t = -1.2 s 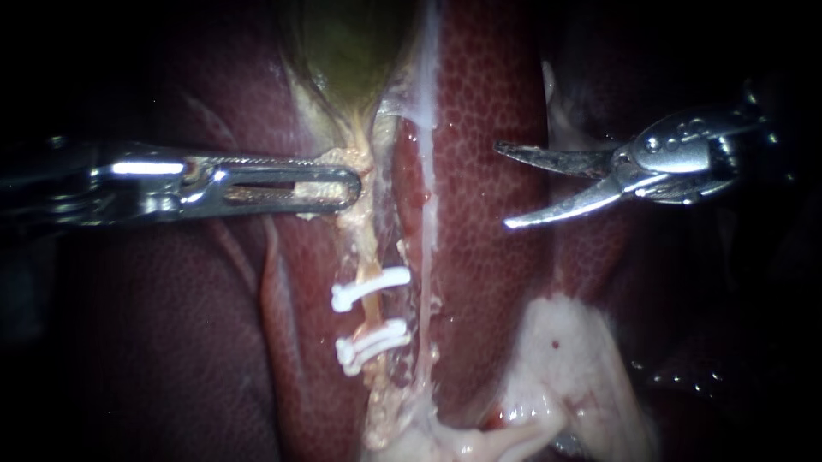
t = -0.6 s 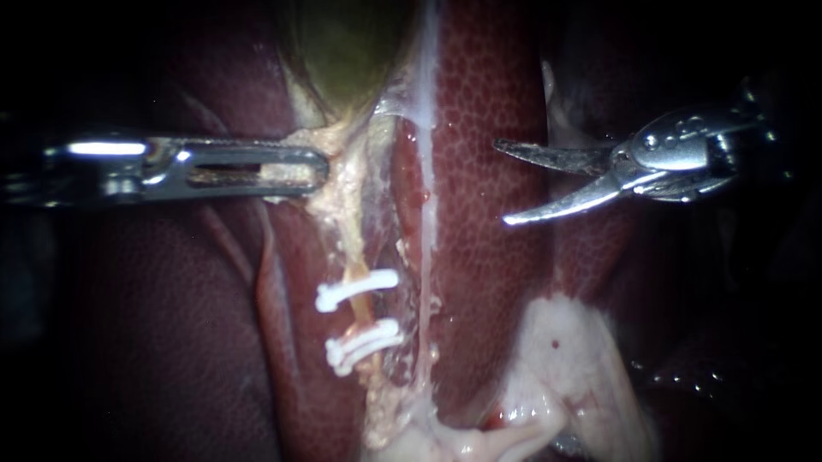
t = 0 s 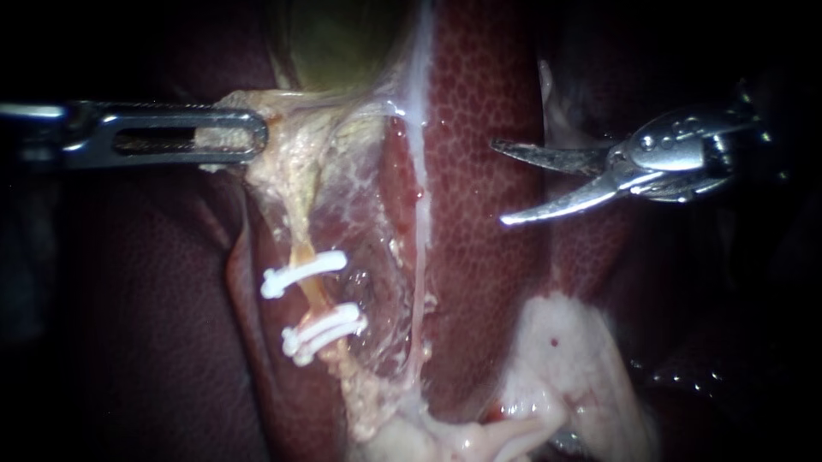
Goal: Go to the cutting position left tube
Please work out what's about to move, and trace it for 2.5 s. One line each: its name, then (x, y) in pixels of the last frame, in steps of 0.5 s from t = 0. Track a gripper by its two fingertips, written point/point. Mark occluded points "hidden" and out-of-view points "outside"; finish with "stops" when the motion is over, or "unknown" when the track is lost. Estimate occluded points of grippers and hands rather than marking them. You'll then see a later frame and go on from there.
right gripper: (492, 144)/(501, 219) (435, 187)/(438, 256) (378, 229)/(376, 292) (321, 272)/(313, 329) (303, 283)/(291, 343) (274, 287)/(263, 346)

